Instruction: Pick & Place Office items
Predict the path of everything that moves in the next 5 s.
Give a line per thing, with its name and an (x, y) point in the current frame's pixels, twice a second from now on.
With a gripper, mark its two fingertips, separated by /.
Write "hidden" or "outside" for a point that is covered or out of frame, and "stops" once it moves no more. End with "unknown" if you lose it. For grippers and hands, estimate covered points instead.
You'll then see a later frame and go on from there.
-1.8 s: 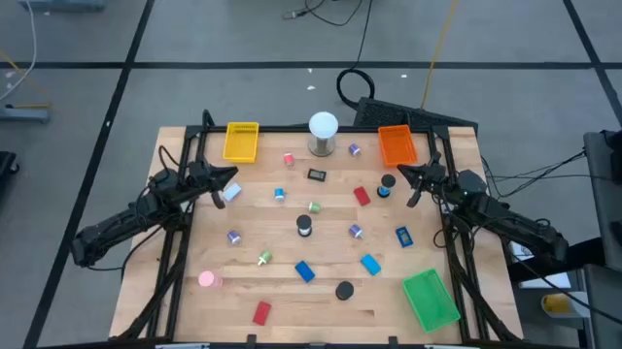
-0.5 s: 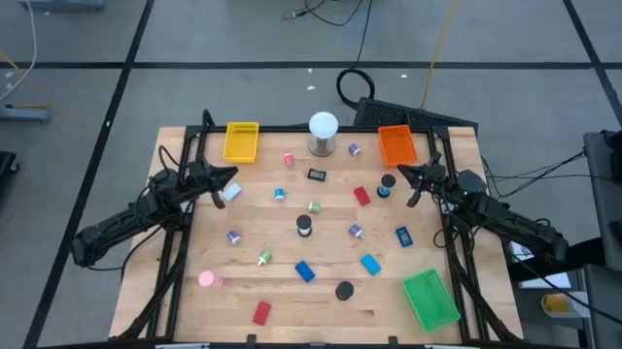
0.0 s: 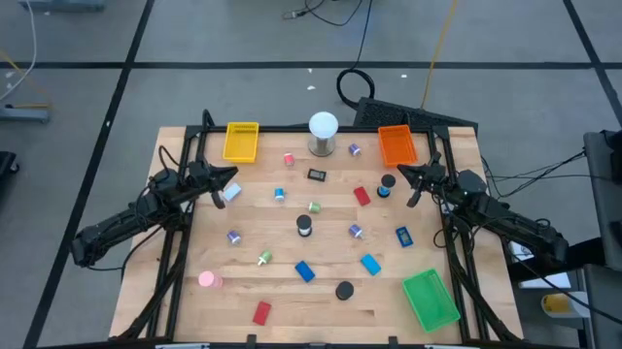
robot's right gripper: (395, 171)/(395, 171) (395, 171)/(395, 171) (395, 171)/(395, 171) (396, 169)/(396, 169) (398, 163)/(398, 163) (387, 176)/(387, 176) (377, 200)/(377, 200) (369, 198)/(369, 198) (359, 208)/(359, 208) (356, 227)/(359, 224) (356, 233)/(364, 227)

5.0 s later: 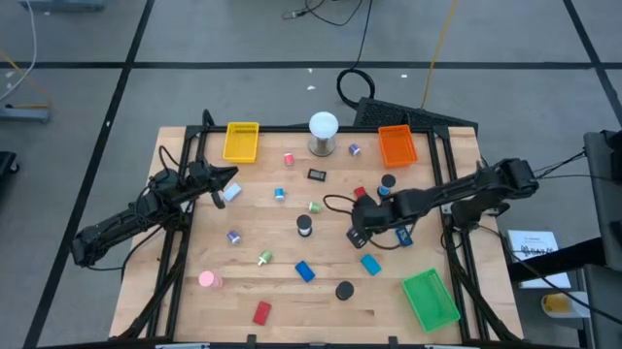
robot's right gripper: (356, 233)/(364, 227) (353, 233)/(363, 225) (353, 235)/(365, 225) (354, 237)/(365, 229) (358, 233)/(361, 231) (356, 233)/(358, 231) (352, 232)/(353, 216) (359, 231)/(354, 218) (365, 223)/(363, 210) (364, 224)/(365, 215) (354, 223)/(354, 216)

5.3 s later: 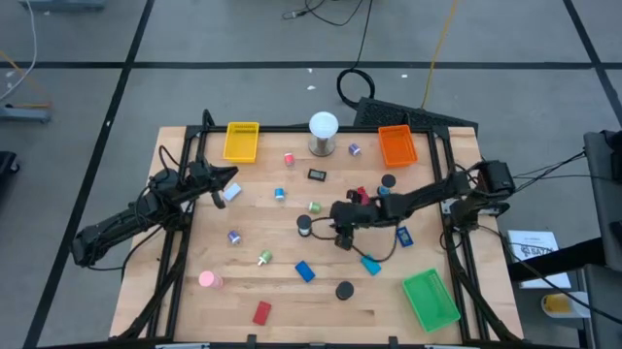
robot's right gripper: (330, 226)/(332, 219) (336, 225)/(338, 219) (331, 225)/(334, 218) (333, 225)/(336, 218) (334, 227)/(338, 217) (339, 224)/(346, 209) (340, 220)/(342, 213) (337, 232)/(339, 216) (337, 230)/(338, 217) (340, 229)/(342, 221) (352, 196)/(357, 190)

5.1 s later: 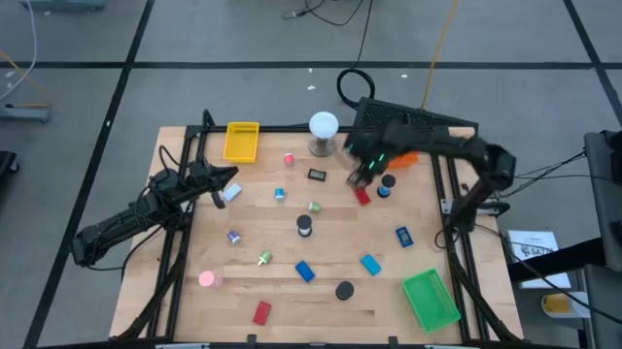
robot's right gripper: (366, 178)/(372, 174) (393, 150)/(399, 147) (394, 145)/(400, 143) (395, 142)/(402, 140) (396, 144)/(403, 142) (397, 145)/(406, 142) (396, 142)/(407, 138) (398, 133)/(407, 129) (395, 144)/(396, 143) (398, 142)/(399, 142) (399, 138)/(399, 137)

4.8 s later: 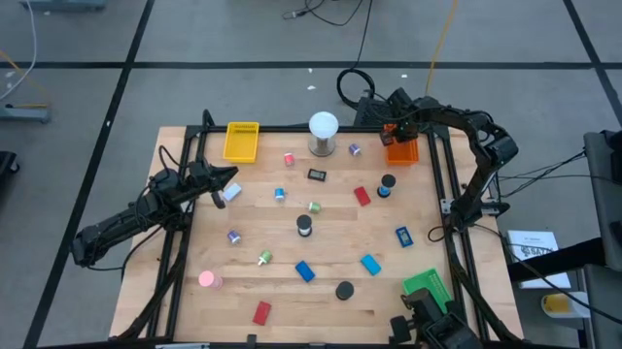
robot's left gripper: (238, 168)/(239, 170) (238, 168)/(239, 170) (238, 168)/(239, 170) (235, 163)/(236, 165) (242, 162)/(242, 162) (260, 175)/(260, 176) (268, 196)/(268, 196) (282, 196)/(282, 196) stops
robot's right gripper: (400, 140)/(401, 139) (395, 131)/(396, 131) (376, 143)/(376, 143) (380, 156)/(380, 156) (384, 148)/(384, 148) (384, 147)/(384, 147) (383, 148)/(383, 148) (378, 153)/(378, 153) (390, 196)/(395, 193) (395, 229)/(410, 223) (397, 234)/(412, 230)

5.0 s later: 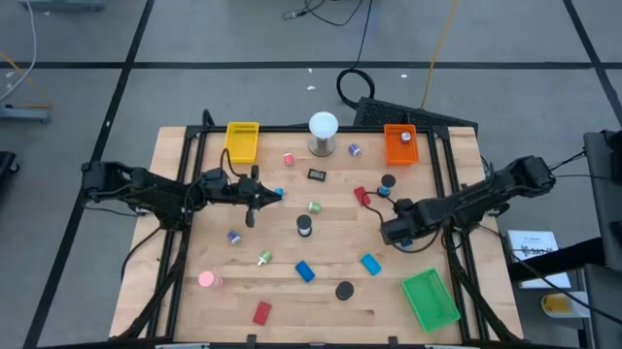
blue eraser with black label: (404, 237) (404, 237) (399, 252) hidden hidden hidden hidden (420, 295) stops
robot's left gripper: (283, 197)/(282, 199) (283, 197)/(282, 199) (283, 197)/(282, 199) (283, 197)/(282, 199) (283, 197)/(282, 199) (283, 197)/(282, 199) (283, 197)/(282, 199) (282, 194)/(282, 196) (296, 203)/(296, 205) (302, 217)/(304, 220) (302, 210)/(311, 226)
robot's right gripper: (397, 234)/(412, 230) (398, 237)/(407, 234) (394, 252)/(403, 249) (418, 283)/(427, 279) (415, 291)/(424, 286) (414, 294)/(423, 289) (417, 293)/(427, 283) (377, 230)/(378, 229) (356, 192)/(356, 192) stops

